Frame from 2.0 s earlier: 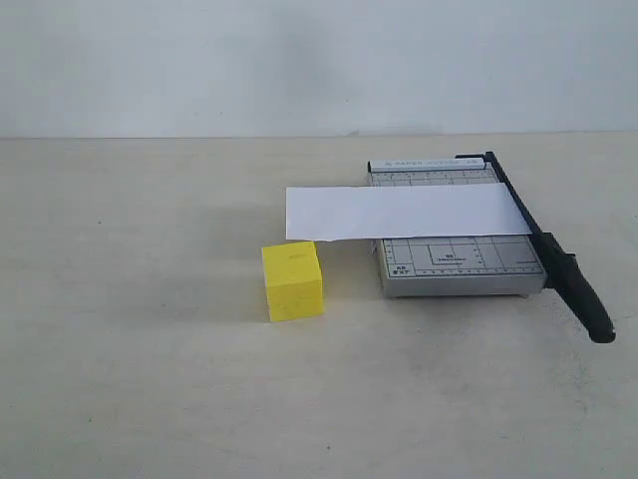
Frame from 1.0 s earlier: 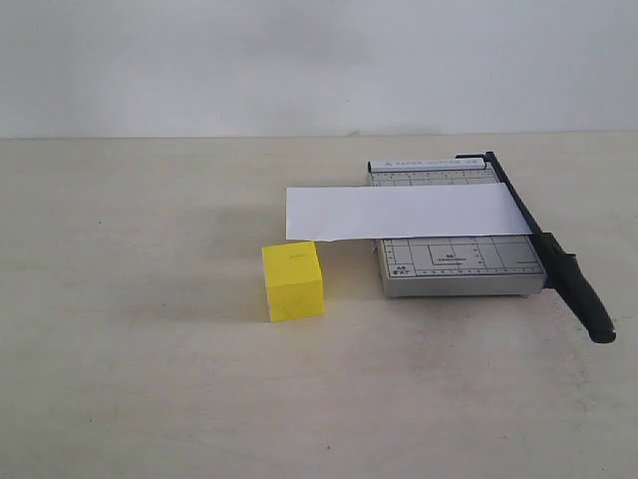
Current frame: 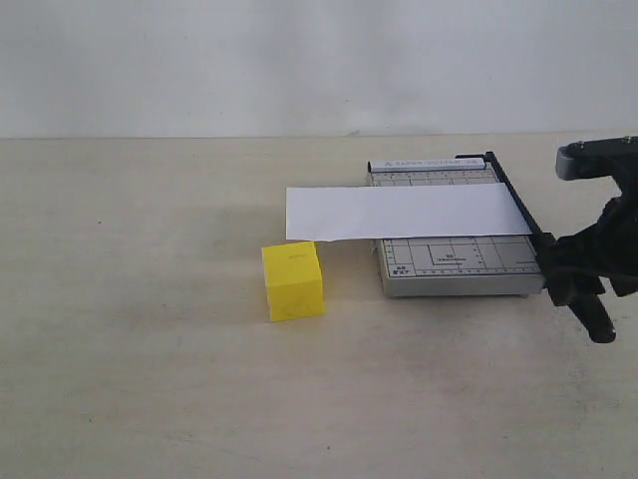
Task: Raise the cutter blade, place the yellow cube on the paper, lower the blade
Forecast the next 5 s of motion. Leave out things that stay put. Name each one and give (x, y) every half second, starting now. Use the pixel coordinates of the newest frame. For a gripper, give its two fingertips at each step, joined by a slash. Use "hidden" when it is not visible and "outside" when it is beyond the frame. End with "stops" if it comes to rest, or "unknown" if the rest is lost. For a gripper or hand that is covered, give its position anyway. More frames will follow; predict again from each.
black cutter blade arm: (559, 260) (561, 258) (564, 235) (568, 198) (570, 177) stops
robot's left gripper: outside outside outside outside outside outside outside outside outside outside (50, 85)/(73, 94)
robot's right gripper: (560, 292)/(621, 283) (571, 310)/(593, 308) (586, 234)/(609, 232) (593, 162)/(618, 160) (559, 146)/(611, 137) outside outside outside stops

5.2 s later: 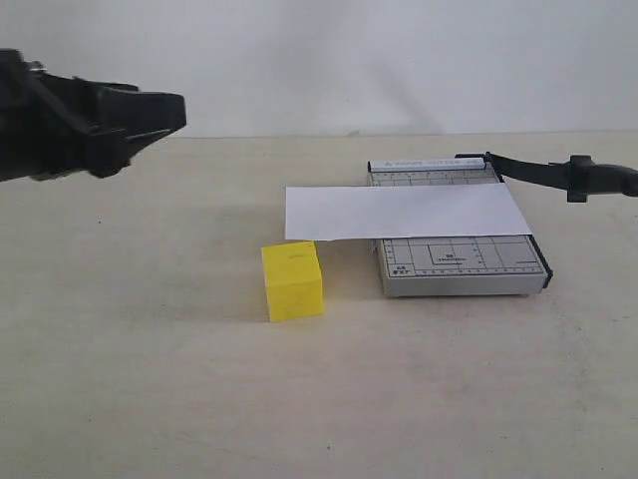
white paper strip: (403, 212) (403, 212) (403, 212) (403, 212) (404, 212) (409, 213) (416, 215) (432, 218) (450, 221) stops
robot's left gripper: (148, 86)/(193, 98) (321, 171)/(324, 172) (388, 174)/(391, 176) (434, 200)/(437, 202) (438, 200)/(441, 202) (437, 196)/(439, 198) (448, 214)/(450, 216) (456, 214)/(458, 216) (481, 218)/(483, 221) (475, 212)/(477, 215) (470, 191)/(499, 220)

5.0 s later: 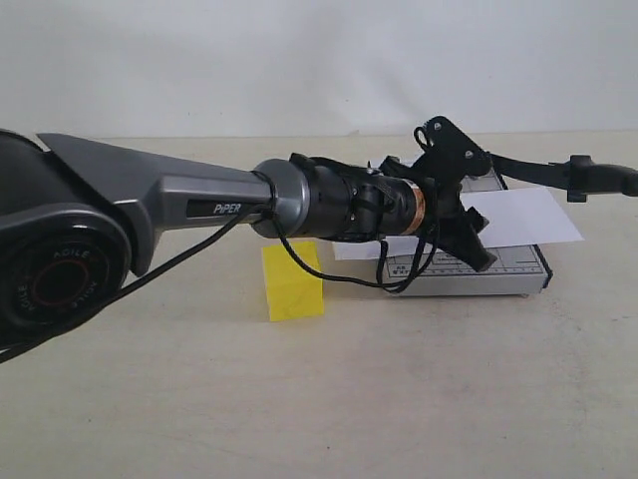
robot's left gripper: (470, 191)/(499, 220) (448, 151)/(479, 175) (353, 97)/(396, 112) (285, 152)/(360, 159) (262, 207)/(346, 198) (271, 243)/(350, 236) (269, 229)/(347, 225) (266, 231)/(341, 227) (276, 257)/(348, 250) (259, 259)/(337, 251) (257, 269)/(343, 261)

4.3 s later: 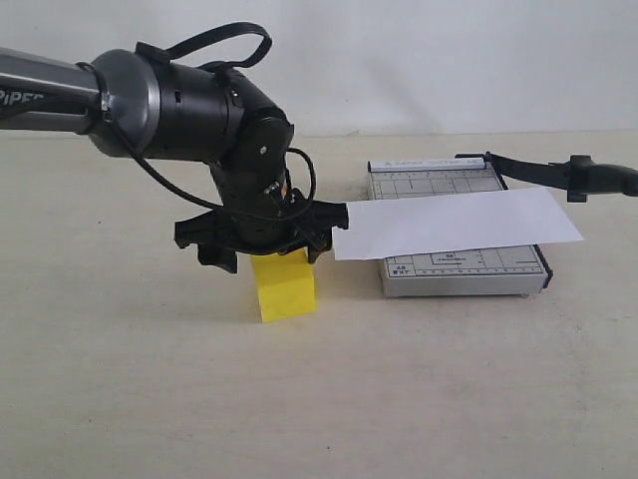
yellow cube: (284, 280) (284, 280) (284, 280) (287, 279) (305, 255) (300, 235) (272, 226) (348, 214) (425, 202) (421, 207) (421, 209)
robot's left gripper: (253, 257)/(324, 250) (252, 272)/(338, 265) (260, 275)/(345, 267) (275, 273)/(329, 268) (309, 232)/(363, 239) (268, 214)/(320, 234) (266, 205)/(319, 223) (371, 168)/(430, 182) (421, 179)/(478, 192) (419, 176)/(473, 190) (416, 191)/(468, 205)

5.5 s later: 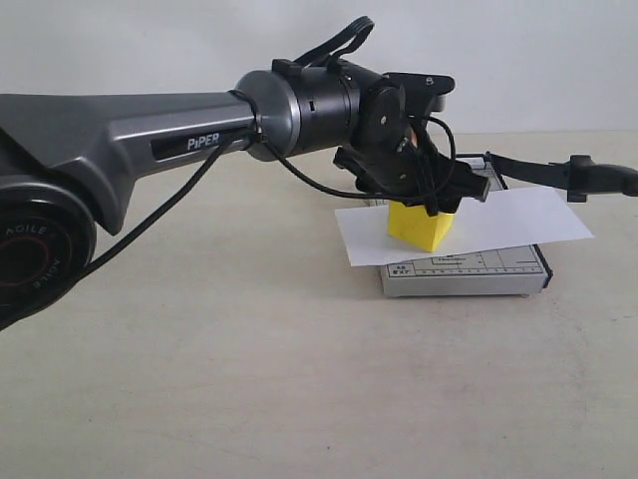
robot's left gripper: (415, 186)/(472, 200) (419, 172)/(478, 186) (438, 109)/(483, 113) (451, 95)/(456, 96) (451, 38)/(456, 38) (365, 35)/(370, 36) (204, 172)/(209, 174) (82, 306)/(86, 308) (36, 355)/(39, 359) outside/(1, 361) outside

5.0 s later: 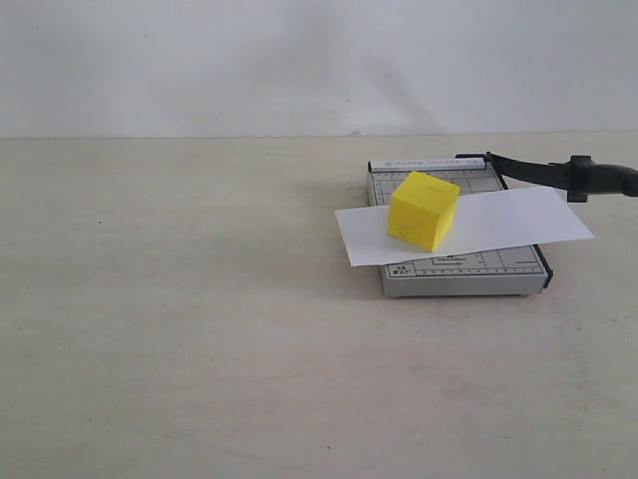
black cutter blade arm: (570, 177) (570, 177) (570, 177) (570, 177) (570, 177) (570, 177) (570, 177) (570, 177) (570, 178) (569, 192) (564, 242)
robot's right gripper: outside outside outside outside outside outside (632, 107)/outside (610, 144)/outside (614, 186)/outside (610, 211)/(635, 208) (604, 304)/(627, 303)

